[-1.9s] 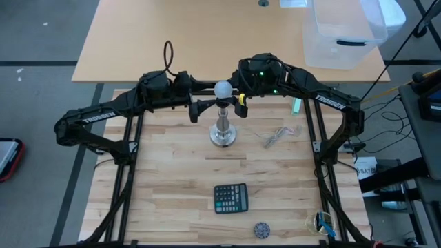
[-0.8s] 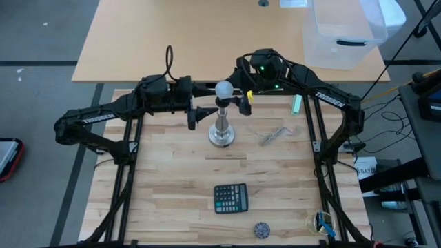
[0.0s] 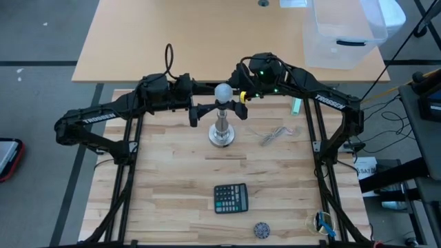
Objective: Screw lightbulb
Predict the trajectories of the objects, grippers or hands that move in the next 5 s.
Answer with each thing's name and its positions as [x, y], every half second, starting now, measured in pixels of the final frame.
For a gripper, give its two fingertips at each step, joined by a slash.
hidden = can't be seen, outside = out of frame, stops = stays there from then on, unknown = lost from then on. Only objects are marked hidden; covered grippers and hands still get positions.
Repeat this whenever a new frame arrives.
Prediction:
bundled lamp power cord: [276, 134] [274, 135] [274, 135] [274, 135] [274, 135] [273, 133] [267, 127] [265, 123] stops
robot's left gripper: [215, 89]/[219, 105] [215, 89]/[218, 105] [213, 85]/[218, 100] [213, 84]/[218, 100] [214, 85]/[218, 101] [215, 87]/[219, 103] [217, 93]/[219, 110] [217, 96]/[220, 112] [220, 95]/[223, 112] [209, 85]/[213, 103] [209, 79]/[215, 95]
robot's right gripper: [218, 105]/[219, 88] [222, 97]/[226, 79] [227, 97]/[234, 80] [225, 97]/[230, 84] [227, 93]/[229, 89] [228, 90]/[229, 87] [228, 86]/[229, 84] [225, 85]/[226, 83] [227, 82]/[228, 79] [238, 87]/[242, 77] [220, 96]/[227, 82]

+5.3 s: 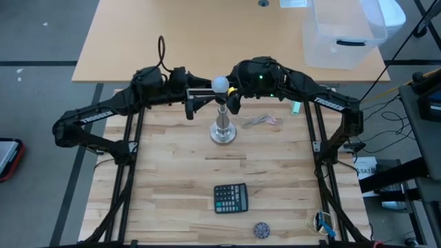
white light bulb: [220, 85] [219, 87] [221, 89] [221, 89] [218, 89] [217, 90] [214, 93] [212, 96] [209, 96] stops
silver lamp stand with socket: [223, 123] [223, 123] [222, 124] [222, 124] [221, 124] [221, 127] [219, 130] [217, 131] [211, 130] [210, 128] [210, 126]
bundled lamp power cord: [263, 122] [262, 121] [260, 120] [259, 119] [260, 119] [263, 119] [263, 119] [262, 119] [250, 117] [247, 116] [246, 116]
robot's left gripper: [211, 81]/[215, 97] [211, 82]/[215, 98] [219, 89]/[221, 104] [219, 91]/[221, 107] [217, 95]/[221, 109] [219, 92]/[222, 107] [220, 94]/[222, 109] [215, 95]/[217, 108] [211, 92]/[213, 105] stops
robot's right gripper: [216, 93]/[223, 79] [217, 95]/[221, 82] [221, 96]/[222, 82] [223, 96]/[221, 81] [222, 93]/[221, 78] [220, 97]/[221, 83] [216, 100]/[218, 87] [215, 103]/[217, 90] [217, 104]/[219, 92] [214, 125]/[216, 114] [207, 116]/[212, 107]

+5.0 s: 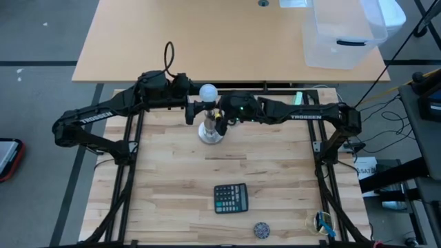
robot's left gripper: [210, 91]/[214, 104] [210, 91]/[214, 103] [209, 88]/[213, 99] [209, 85]/[217, 92] [209, 85]/[219, 91] [213, 89]/[221, 99] [207, 88]/[217, 99] [200, 87]/[206, 106] [205, 84]/[209, 104] [205, 80]/[209, 99] [211, 81]/[213, 100]

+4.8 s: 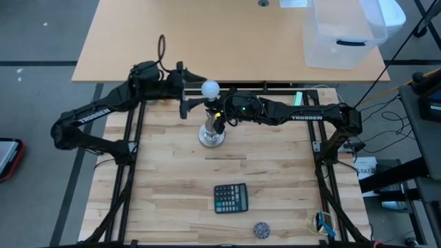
robot's left gripper: [207, 80]/[209, 99] [211, 78]/[212, 97] [215, 79]/[216, 96] [215, 78]/[218, 92] [212, 76]/[219, 88] [207, 78]/[219, 86] [205, 77]/[219, 85] [206, 78]/[222, 89] [191, 86]/[206, 99] [205, 113]/[215, 124] [209, 112]/[218, 122]

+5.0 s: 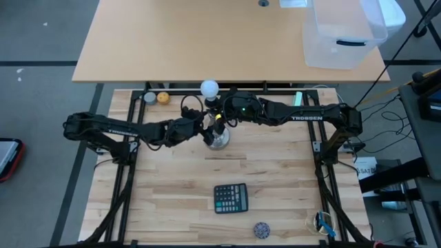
white light bulb: [209, 90] [211, 90] [212, 90] [211, 89] [210, 87] [210, 88] [208, 88] [209, 89] [209, 92] [212, 97] [220, 100]
silver lamp stand with socket: [214, 127] [215, 127] [215, 127] [215, 127] [214, 126] [214, 126] [214, 126] [214, 126] [214, 127] [217, 131] [218, 136]
robot's left gripper: [209, 112]/[218, 122] [214, 112]/[220, 119] [217, 114]/[220, 119] [216, 114]/[220, 119] [216, 114]/[219, 119] [216, 114]/[219, 119] [216, 115]/[220, 120] [216, 115]/[220, 120] [217, 118]/[220, 123] [220, 123]/[222, 129] [222, 128]/[223, 134]
robot's right gripper: [207, 109]/[209, 107] [207, 109]/[208, 107] [207, 111]/[208, 107] [213, 110]/[216, 104] [215, 95]/[221, 85] [212, 94]/[219, 81] [205, 96]/[212, 83] [203, 95]/[210, 81] [203, 98]/[207, 85] [209, 107]/[207, 93] [220, 107]/[214, 95]

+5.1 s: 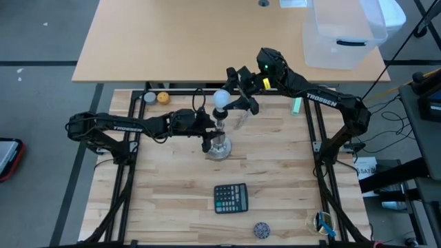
white light bulb: [221, 100] [226, 106] [230, 114] [228, 115] [220, 106] [221, 91] [241, 95] [247, 108] [240, 114] [247, 119] [254, 123]
silver lamp stand with socket: [218, 137] [219, 147] [218, 150] [218, 148] [216, 133] [214, 124] stops
robot's left gripper: [222, 129]/[224, 135] [225, 137]/[224, 143] [224, 139]/[223, 145] [224, 137]/[223, 143] [220, 115]/[222, 121] [216, 112]/[219, 117] stops
robot's right gripper: [222, 108]/[215, 96] [229, 114]/[219, 102] [235, 123]/[222, 111] [237, 125]/[223, 113] [223, 116]/[213, 102] [219, 98]/[217, 86] [238, 99]/[242, 89] [244, 115]/[250, 107] [232, 116]/[238, 108] [242, 122]/[250, 117] [246, 125]/[254, 121]

